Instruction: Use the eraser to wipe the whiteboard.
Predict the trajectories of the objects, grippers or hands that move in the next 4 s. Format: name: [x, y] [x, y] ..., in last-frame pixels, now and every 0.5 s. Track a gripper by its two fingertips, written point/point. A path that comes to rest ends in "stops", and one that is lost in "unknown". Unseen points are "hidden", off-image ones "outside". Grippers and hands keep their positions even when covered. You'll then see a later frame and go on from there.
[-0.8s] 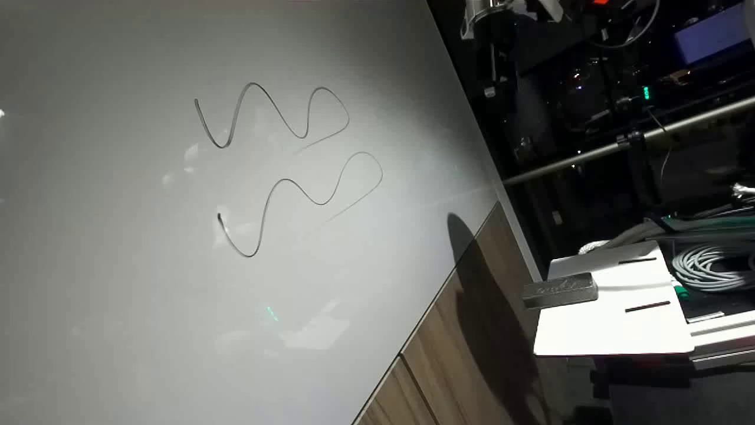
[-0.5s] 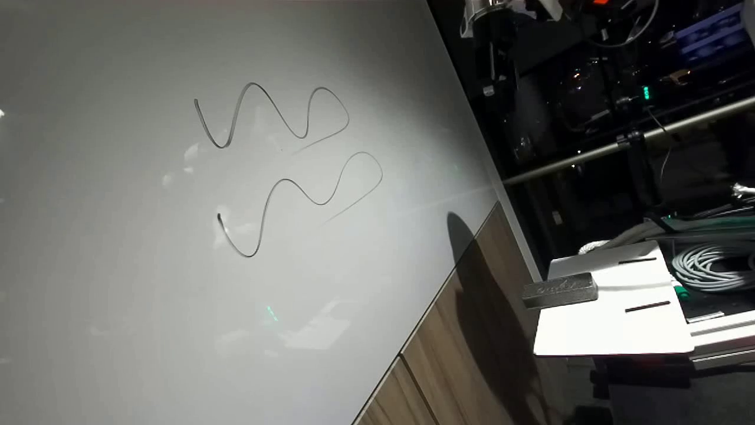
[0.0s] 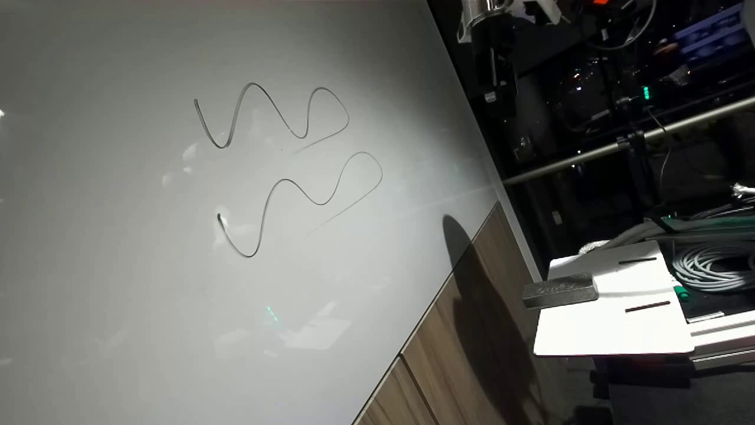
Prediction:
gripper: [511, 118]/[497, 116] [500, 160]/[490, 169] [521, 206]/[513, 221] [541, 228]/[537, 246] [552, 248]/[554, 270] [560, 264]/[566, 289] [563, 267]/[570, 293] [567, 271]/[573, 297] [569, 281]/[572, 298]

